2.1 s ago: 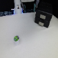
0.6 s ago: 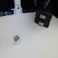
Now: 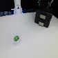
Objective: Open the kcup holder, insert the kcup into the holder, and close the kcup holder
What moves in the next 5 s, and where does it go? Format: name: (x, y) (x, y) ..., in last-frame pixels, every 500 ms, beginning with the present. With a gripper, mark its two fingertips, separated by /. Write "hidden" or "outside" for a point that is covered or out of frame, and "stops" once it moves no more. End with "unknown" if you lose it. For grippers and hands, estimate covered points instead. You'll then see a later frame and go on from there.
black K-cup holder drawer with silver handle: (44, 16) (44, 16) (44, 16) (44, 16) (44, 16) (44, 16) (44, 16) (43, 16) (43, 18) (43, 19) (42, 21)
robot gripper with teal finger pads: (39, 6)/(47, 9) (40, 11)/(48, 13) (40, 16)/(48, 18) (39, 17)/(46, 20) (39, 17)/(46, 20) (39, 17)/(46, 20) (40, 17)/(46, 20) (40, 18)/(45, 20) (39, 21)/(45, 23) (38, 24)/(44, 27) (37, 26)/(43, 30)

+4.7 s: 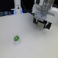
black K-cup holder drawer with silver handle: (43, 20) (42, 22) stops
robot gripper with teal finger pads: (37, 25)/(44, 28) (36, 28)/(43, 31) (36, 28)/(44, 33) (32, 27)/(41, 35) (28, 28)/(34, 38) (24, 29)/(27, 40) (21, 31)/(22, 41) (18, 35)/(18, 45) (16, 38)/(15, 47) (16, 39)/(14, 48) (15, 40)/(15, 45)

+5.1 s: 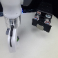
white K-cup with green lid: (16, 41) (17, 41) (21, 34) (29, 23) (36, 14) (42, 11) (44, 11) (47, 11) (46, 11) (45, 14) (45, 15)
robot gripper with teal finger pads: (15, 41)/(15, 44) (16, 40)/(16, 44) (21, 32)/(21, 35) (27, 21)/(30, 24) (34, 11)/(38, 14) (39, 9)/(45, 11) (42, 9)/(47, 11) (44, 9)/(50, 11) (44, 10)/(49, 12) (43, 13)/(48, 15) (42, 13)/(48, 15)

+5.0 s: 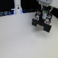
white K-cup with green lid: (45, 15) (44, 14) (44, 15) (44, 14) (43, 14) (42, 14) (44, 13) (44, 14) (43, 16) (43, 18) (42, 19)
robot gripper with teal finger pads: (42, 13)/(48, 15) (42, 13)/(47, 15) (42, 14)/(47, 15) (42, 13)/(47, 15) (40, 12)/(45, 14) (40, 13)/(45, 14) (41, 11)/(47, 13) (41, 13)/(46, 14) (41, 14)/(46, 16) (41, 17)/(45, 19) (40, 16)/(47, 19)

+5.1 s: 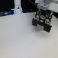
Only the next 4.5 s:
black K-cup holder drawer with silver handle: (42, 21) (42, 21) (42, 21) (42, 21) (42, 21) (42, 21) (43, 19) (43, 18) (44, 16) (44, 16)
robot gripper with teal finger pads: (40, 16)/(47, 18) (39, 15)/(48, 18) (37, 18)/(47, 21) (36, 23)/(46, 28) (37, 28)/(47, 32) (37, 29)/(47, 31) (39, 26)/(48, 28) (42, 22)/(50, 23) (44, 20)/(51, 20) (44, 19)/(51, 20)

